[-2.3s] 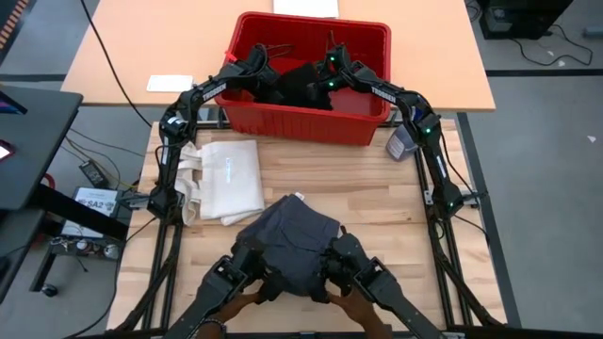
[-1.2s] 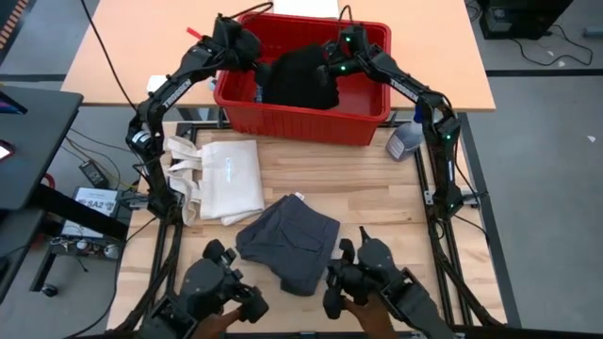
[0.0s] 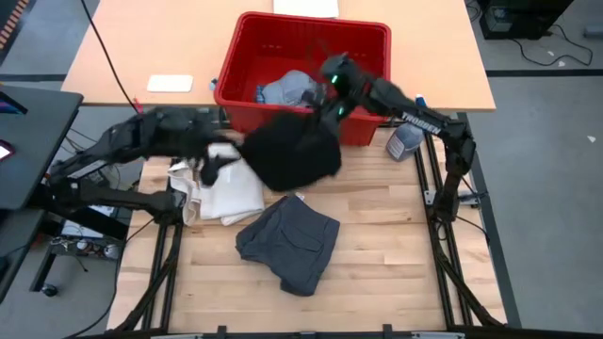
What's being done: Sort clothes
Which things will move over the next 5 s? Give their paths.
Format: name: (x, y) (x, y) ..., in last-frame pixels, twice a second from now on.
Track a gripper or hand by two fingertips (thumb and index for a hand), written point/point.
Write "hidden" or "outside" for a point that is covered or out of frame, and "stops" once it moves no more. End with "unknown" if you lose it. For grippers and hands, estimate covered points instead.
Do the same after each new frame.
black garment: (290, 152) (291, 197) (293, 241) (293, 250) stops
hand on the right: outside outside outside outside outside outside outside (344, 326)/(358, 312) (334, 298)/(352, 285) (328, 270)/(348, 260) (328, 261)/(349, 250)
robot's left gripper: (237, 144)/(240, 160) (236, 207)/(234, 224) (234, 210)/(233, 227) (235, 193)/(238, 212) (249, 186)/(255, 204) (256, 161)/(262, 175) (255, 131)/(261, 141) (257, 112)/(263, 117) (257, 90)/(263, 95) stops
robot's right gripper: (296, 153)/(294, 152) (294, 238)/(294, 237) (290, 240)/(291, 235) (306, 209)/(315, 197) (285, 173)/(294, 165) (285, 155)/(294, 149) (290, 119)/(298, 115) (304, 62)/(311, 58) (299, 58)/(307, 55) (299, 60)/(307, 58) (306, 60)/(316, 58)

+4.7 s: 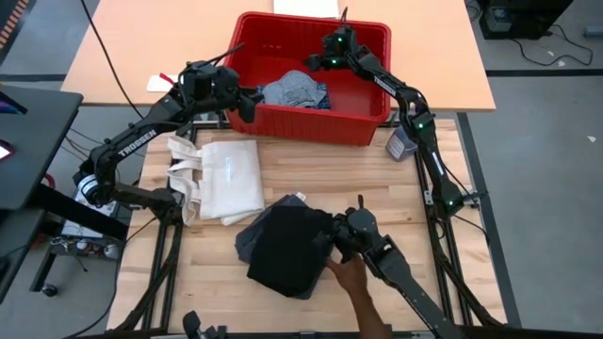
light gray garment: (293, 90) (293, 90) (293, 90) (293, 90) (293, 90) (286, 91) (285, 91) (284, 90) (285, 87) (286, 77) (283, 133)
hand on the right: (327, 262)/(348, 251) (329, 261)/(350, 250) (323, 267)/(346, 258) (318, 274)/(342, 266) (314, 282)/(339, 275) (305, 293)/(329, 284) (312, 292)/(331, 283) (317, 289)/(336, 281) (324, 292)/(344, 282) (333, 293)/(353, 281) outside
robot's left gripper: (256, 91)/(262, 96) (260, 97)/(267, 101) (261, 97)/(267, 101) (260, 97)/(266, 101) (259, 98)/(265, 103) (259, 98)/(265, 103) (260, 99)/(266, 104) (249, 89)/(255, 95) (241, 86)/(247, 92) (237, 82)/(244, 88) (220, 80)/(228, 85)
robot's right gripper: (303, 61)/(312, 60) (306, 64)/(316, 63) (302, 79)/(312, 78) (298, 80)/(312, 80) (302, 87)/(317, 90) (285, 90)/(296, 94) (293, 97)/(301, 100) (293, 89)/(294, 89) (292, 81)/(292, 81) (294, 63)/(295, 63) (307, 77)/(306, 77)

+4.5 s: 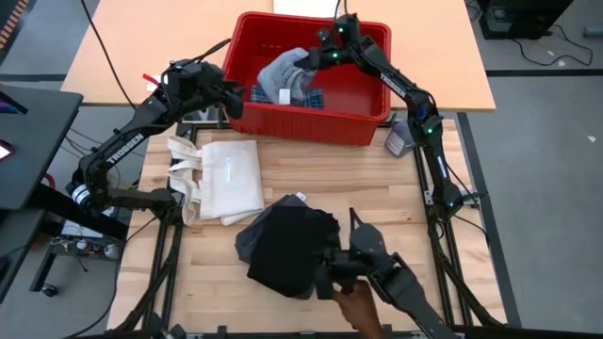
light gray garment: (286, 77) (283, 133) (280, 189) (277, 245) (283, 250) stops
robot's left gripper: (237, 82)/(244, 88) (220, 80)/(228, 85) (220, 85)/(227, 91) (220, 96)/(227, 102) (227, 109)/(232, 116) (242, 118)/(245, 126) (250, 158)/(253, 164) (253, 155)/(255, 161) (253, 155)/(255, 161) (253, 155)/(256, 161) (240, 151)/(242, 158)
robot's right gripper: (294, 63)/(295, 63) (307, 77)/(306, 77) (296, 170)/(296, 170) (277, 230)/(277, 229) (298, 244)/(303, 240) (316, 234)/(327, 226) (334, 202)/(346, 193) (323, 159)/(336, 154) (315, 140)/(328, 138) (314, 139)/(327, 137) (290, 112)/(301, 114)

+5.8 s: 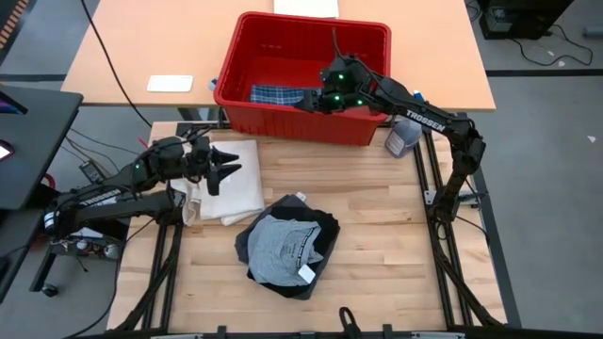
hand on the right: outside outside outside outside (340, 311)/(353, 295) (347, 306)/(359, 292) (332, 315)/(349, 304) (325, 284)/(347, 273) (324, 275)/(345, 264) (329, 280)/(349, 270) (330, 287)/(351, 277)
robot's left gripper: (239, 158)/(242, 165) (239, 151)/(242, 158) (246, 130)/(250, 134) (260, 112)/(265, 115) (264, 106)/(270, 109) (264, 104)/(270, 107) (264, 100)/(269, 103) (259, 95)/(264, 98) (261, 88)/(266, 90) (277, 83)/(282, 85) (274, 102)/(280, 105)
robot's right gripper: (294, 106)/(305, 107) (286, 90)/(294, 90) (289, 68)/(295, 68) (302, 55)/(308, 53) (305, 57)/(313, 53) (309, 56)/(315, 50) (296, 50)/(304, 42) (299, 67)/(308, 64) (299, 75)/(307, 73) (307, 89)/(316, 87) (307, 102)/(315, 101)

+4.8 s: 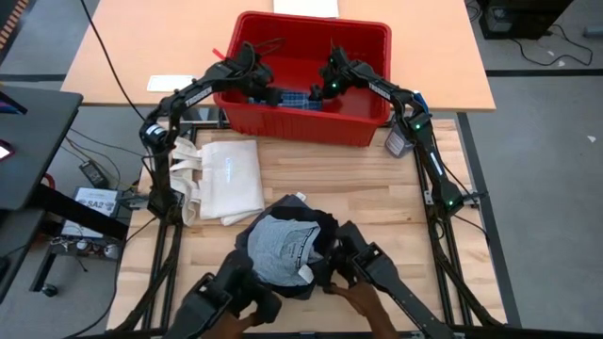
blue plaid garment: (285, 101) (283, 102) (282, 106) (282, 110) (283, 111) (285, 111) (296, 105) (301, 97) (304, 92) (305, 96) (306, 97)
hand on the left: (258, 317)/(245, 305) (255, 319)/(244, 306) (253, 326)/(242, 314) (250, 332)/(241, 321) (250, 332)/(240, 321) (249, 332)/(239, 321) (245, 317)/(232, 304) (241, 314)/(228, 302) (225, 325)/(214, 317) (256, 323)/(243, 315) (265, 317)/(253, 307)
hand on the right: (330, 288)/(351, 278) (329, 285)/(351, 275) (329, 283)/(350, 274) (331, 283)/(351, 275) (336, 288)/(354, 279) (341, 293)/(357, 283) (351, 289)/(367, 282) (361, 302)/(373, 293) (369, 322)/(379, 312) (367, 329)/(379, 318) outside
robot's left gripper: (275, 100)/(280, 102) (274, 102)/(279, 105) (268, 118)/(273, 120) (270, 119)/(275, 123) (269, 118)/(275, 121) (269, 117)/(274, 120) (269, 82)/(275, 86) (265, 78)/(270, 81) (259, 65)/(264, 69) (282, 87)/(288, 97) (290, 91)/(296, 101)
robot's right gripper: (307, 100)/(315, 99) (307, 100)/(315, 98) (303, 85)/(311, 83) (305, 104)/(313, 103) (304, 117)/(310, 115) (313, 112)/(313, 112) (323, 100)/(324, 99) (323, 81)/(324, 80) (324, 82)/(324, 80) (322, 83)/(323, 81) (317, 86)/(318, 84)

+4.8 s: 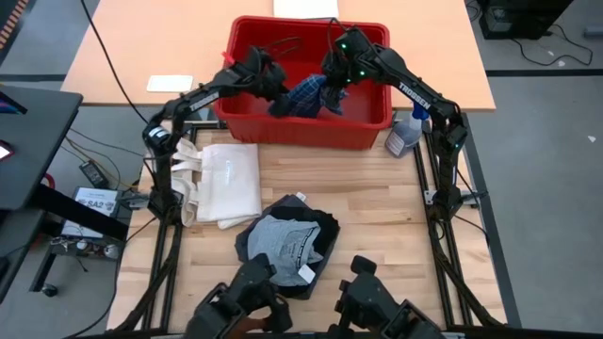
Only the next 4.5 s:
blue plaid garment: (305, 97) (306, 97) (299, 131) (291, 165) (284, 199) (277, 246) (273, 259) (272, 258) (277, 251) (282, 242)
hand on the left: (266, 322)/(253, 311) (265, 309)/(253, 300) outside outside outside outside outside outside outside outside
robot's left gripper: (288, 93)/(295, 104) (293, 96)/(293, 97) (284, 80)/(284, 80) (281, 122)/(281, 122) (266, 187)/(266, 187) (257, 238)/(256, 239) (255, 258)/(255, 258) (257, 243)/(257, 243) (267, 226)/(266, 232) (282, 204)/(281, 221)
robot's right gripper: (320, 84)/(321, 83) (314, 85)/(315, 83) (319, 88)/(320, 86) (323, 142)/(323, 141) (330, 208)/(329, 207) (324, 269)/(324, 268) (317, 287)/(317, 285) (315, 271)/(316, 268) (324, 246)/(329, 238) (330, 234)/(336, 224)

